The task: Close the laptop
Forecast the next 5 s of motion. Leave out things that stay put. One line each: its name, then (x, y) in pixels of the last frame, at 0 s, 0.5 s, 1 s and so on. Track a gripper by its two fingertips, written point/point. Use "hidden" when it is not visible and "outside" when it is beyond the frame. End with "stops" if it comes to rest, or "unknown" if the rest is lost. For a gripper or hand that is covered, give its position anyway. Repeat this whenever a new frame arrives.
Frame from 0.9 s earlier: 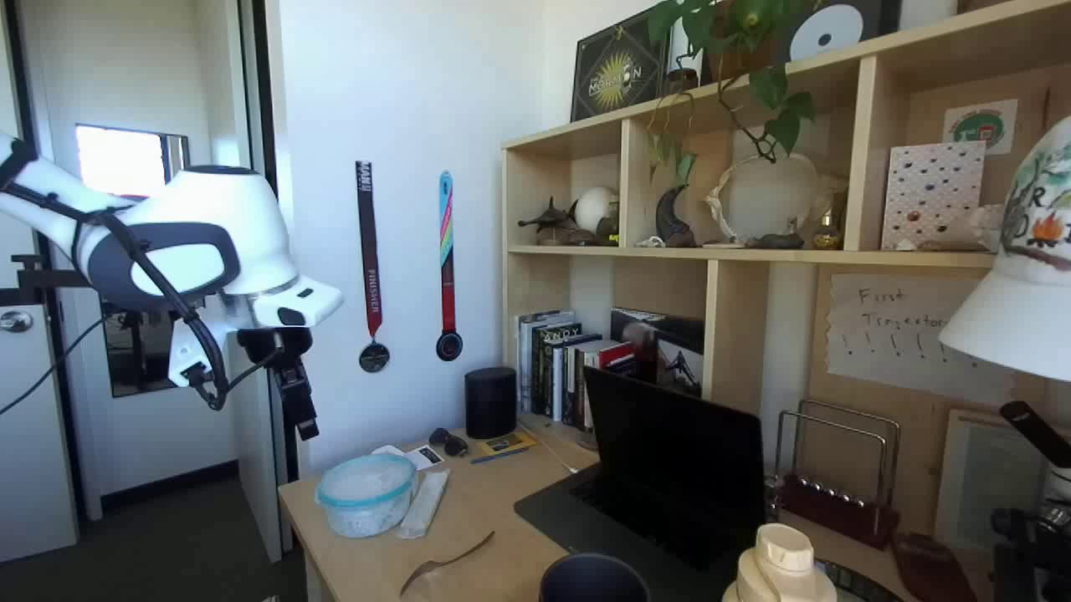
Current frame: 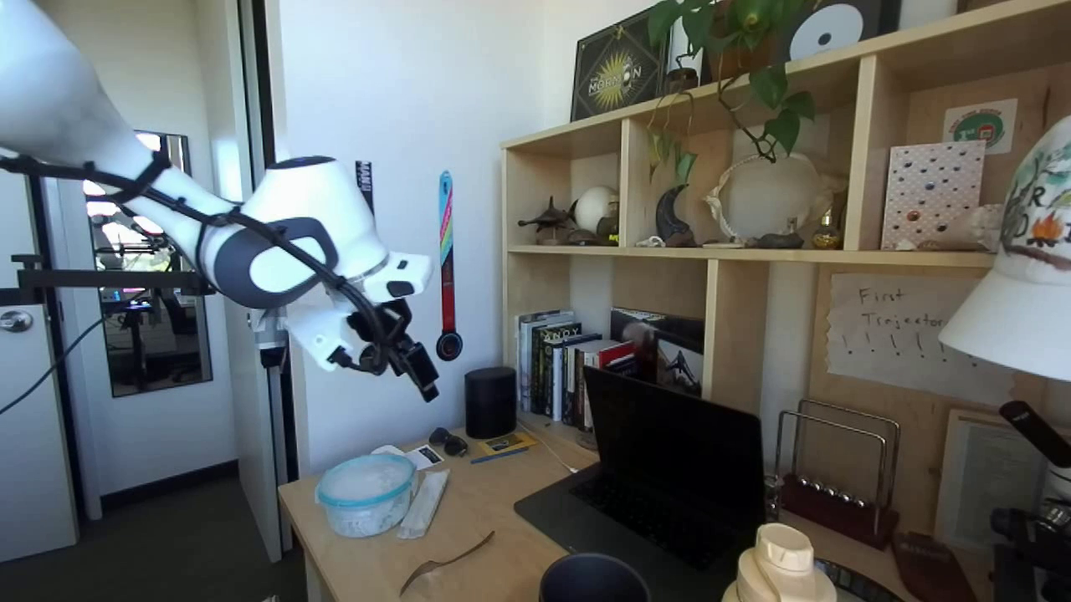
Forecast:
gripper: (433, 395)/(405, 373) (530, 368)/(497, 351) (546, 363)/(512, 347) (565, 360)/(529, 347) (599, 348)/(561, 340) (610, 358)/(571, 351) (615, 367)/(576, 358) (617, 371)/(579, 362) (621, 371)/(582, 362) (622, 380)/(584, 370) (612, 382)/(575, 367)

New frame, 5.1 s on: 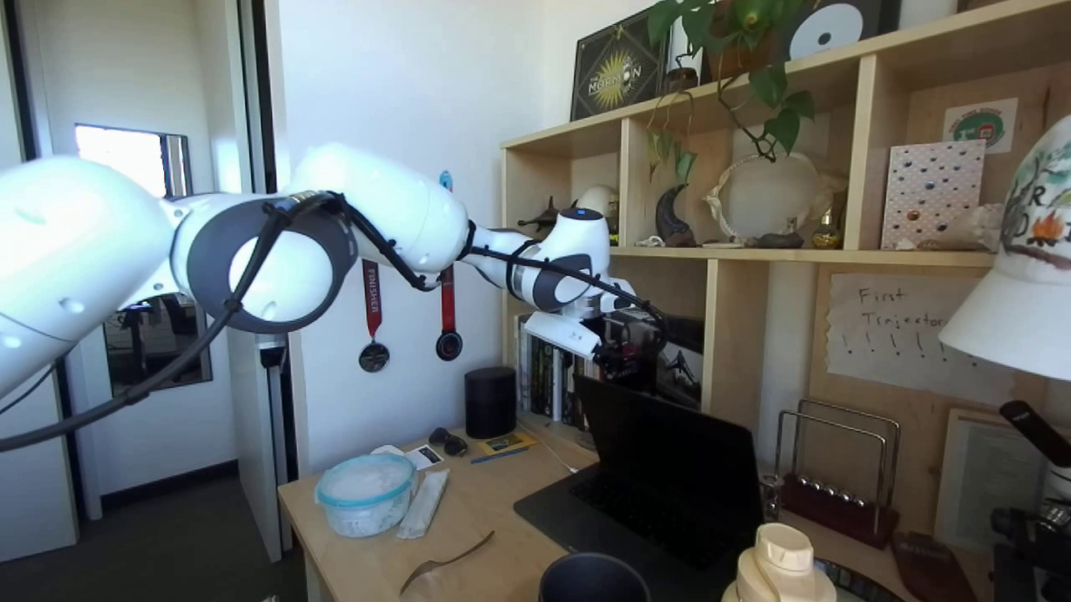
dark gray laptop: (651, 488) (647, 496) (642, 510) (639, 524) (639, 527) stops
gripper: (607, 384)/(571, 368) (594, 398)/(559, 380) (578, 423)/(546, 401) (573, 445)/(542, 421) (570, 465)/(540, 440) (567, 480)/(537, 453) (566, 493)/(537, 466) (562, 502)/(534, 474) (572, 463)/(543, 438) (575, 380)/(542, 364) (563, 325)/(526, 317)

